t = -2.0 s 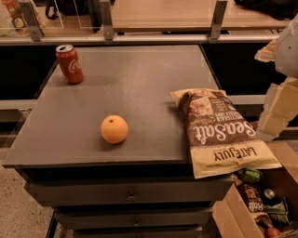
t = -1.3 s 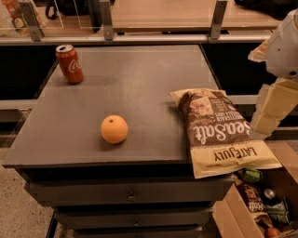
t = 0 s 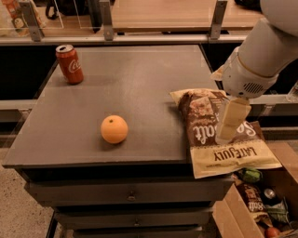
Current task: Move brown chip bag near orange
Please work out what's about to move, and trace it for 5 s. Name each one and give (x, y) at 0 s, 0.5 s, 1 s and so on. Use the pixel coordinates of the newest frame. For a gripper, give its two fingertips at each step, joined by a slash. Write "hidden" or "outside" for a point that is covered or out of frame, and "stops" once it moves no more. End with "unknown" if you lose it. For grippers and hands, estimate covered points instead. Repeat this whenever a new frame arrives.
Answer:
robot gripper: (222, 141)/(212, 77) (216, 144)/(208, 83) (213, 146)/(205, 88) (211, 146)/(203, 91) (210, 144)/(203, 92) (210, 142)/(202, 93) (208, 139)/(202, 94) stops

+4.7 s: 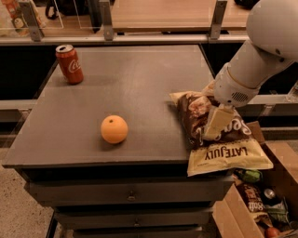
brown chip bag: (219, 133) (219, 139) (220, 144) (220, 148) (220, 148) (221, 147) (220, 147) (219, 147) (217, 144) (215, 142) (214, 141)
robot gripper: (208, 139)/(202, 94) (209, 139)/(201, 96) (209, 139)/(201, 98) (211, 139)/(202, 97) (214, 142)/(204, 87) (215, 144)/(205, 84) (212, 147)/(201, 92) (209, 149)/(198, 99) (207, 146)/(197, 104) (206, 141)/(197, 108) (204, 133)/(197, 112)

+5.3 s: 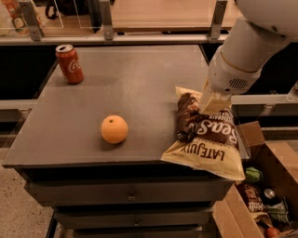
brown chip bag: (206, 135) (206, 129) (203, 124) (198, 120) (193, 117) (183, 117) (174, 118) (169, 117) (165, 116) (162, 115) (159, 114)
robot gripper: (204, 115)/(201, 106) (204, 107)/(200, 100) (200, 103)/(195, 95) (194, 99)/(190, 92) (188, 95)/(184, 89) (179, 96)/(175, 89) (169, 97)/(165, 90) (164, 97)/(160, 90) (160, 96)/(156, 89) (157, 95)/(152, 89) (154, 94)/(149, 88)

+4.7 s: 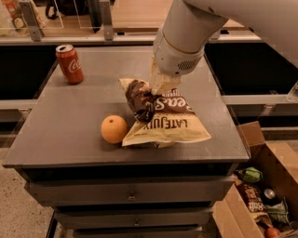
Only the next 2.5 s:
brown chip bag: (161, 114) (158, 113) (156, 112) (155, 114) (154, 115) (154, 116)
robot gripper: (156, 95)/(151, 88) (153, 94)/(149, 88) (150, 93)/(146, 87) stops

